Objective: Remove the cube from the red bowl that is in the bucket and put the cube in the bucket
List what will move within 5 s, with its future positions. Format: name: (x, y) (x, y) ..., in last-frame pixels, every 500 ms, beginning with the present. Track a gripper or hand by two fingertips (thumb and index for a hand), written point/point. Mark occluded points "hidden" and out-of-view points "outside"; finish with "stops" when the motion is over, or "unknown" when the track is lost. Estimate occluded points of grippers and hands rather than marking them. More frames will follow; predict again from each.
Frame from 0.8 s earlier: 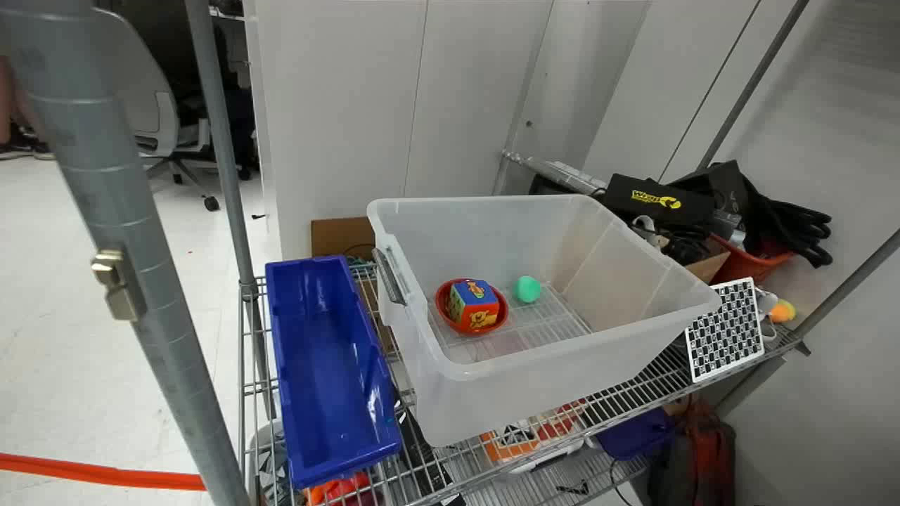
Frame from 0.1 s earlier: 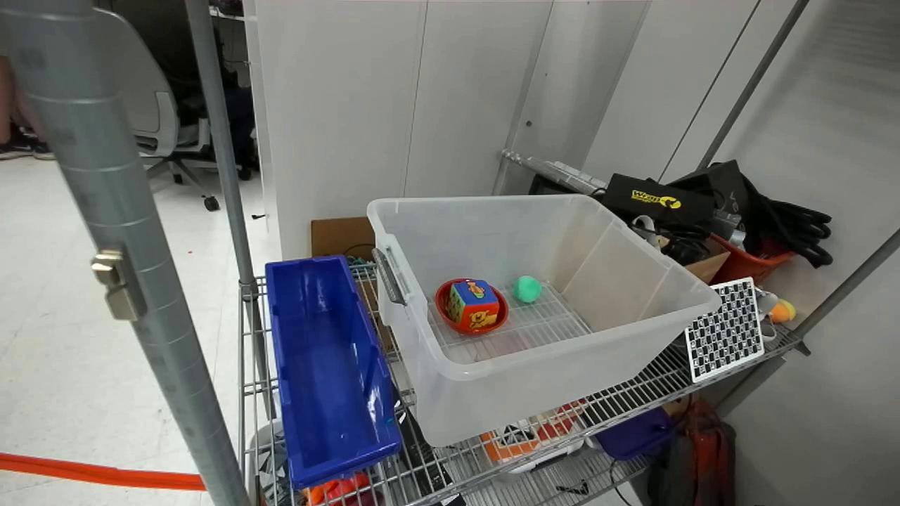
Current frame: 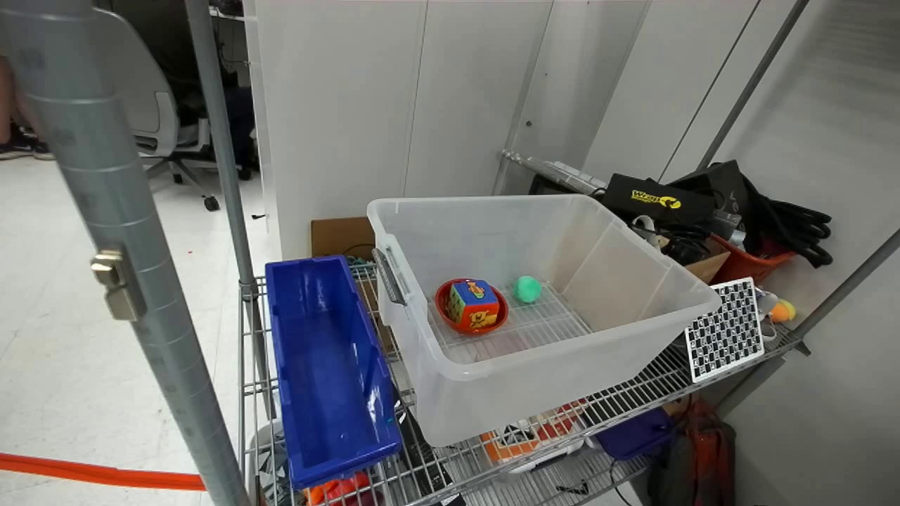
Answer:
multicoloured toy cube: (474, 304) (474, 304) (474, 304) (474, 304) (474, 304) (474, 304) (474, 304) (467, 303) (459, 295) (479, 278) (522, 275)
human hand: outside outside (880, 262)/(867, 272) (816, 324)/(793, 341) (799, 385)/(773, 403) (783, 401)/(758, 419) (766, 417)/(744, 436) (779, 399)/(755, 421) (811, 374)/(789, 394) (858, 378)/(843, 398) (895, 413)/(882, 436)
gripper: outside (726, 391)/(680, 418) (612, 241)/(560, 225) (561, 233)/(518, 212) (528, 273)/(491, 257) (508, 301)/(471, 291) (500, 307)/(465, 300) (491, 305)/(477, 302) (480, 297)/(480, 297) (487, 272)/(487, 272) (550, 269)/(550, 269)

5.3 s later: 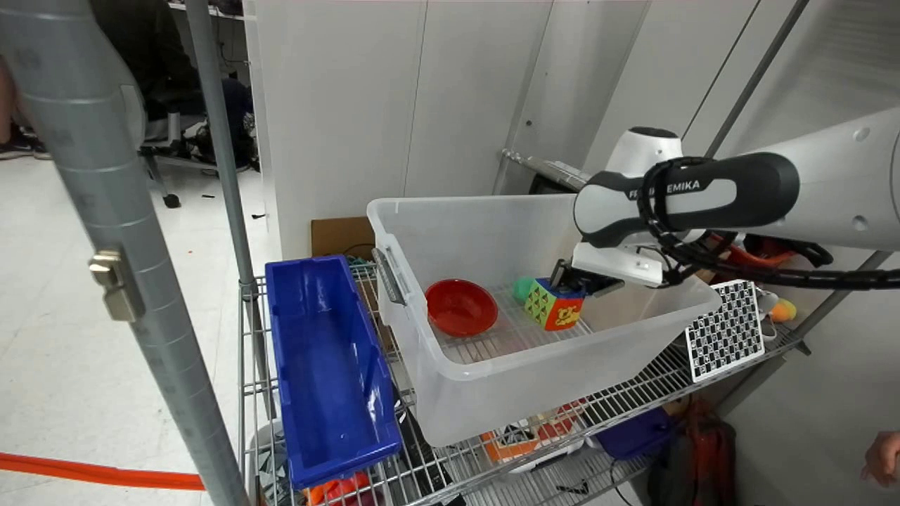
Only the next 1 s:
multicoloured toy cube: (554, 304) (565, 332) (560, 330)
human hand: (889, 450)/(869, 472) (876, 440)/(853, 464) (899, 379)/(889, 408)
gripper: (578, 303)/(578, 303) (589, 335)/(587, 335) (595, 330)/(570, 325)

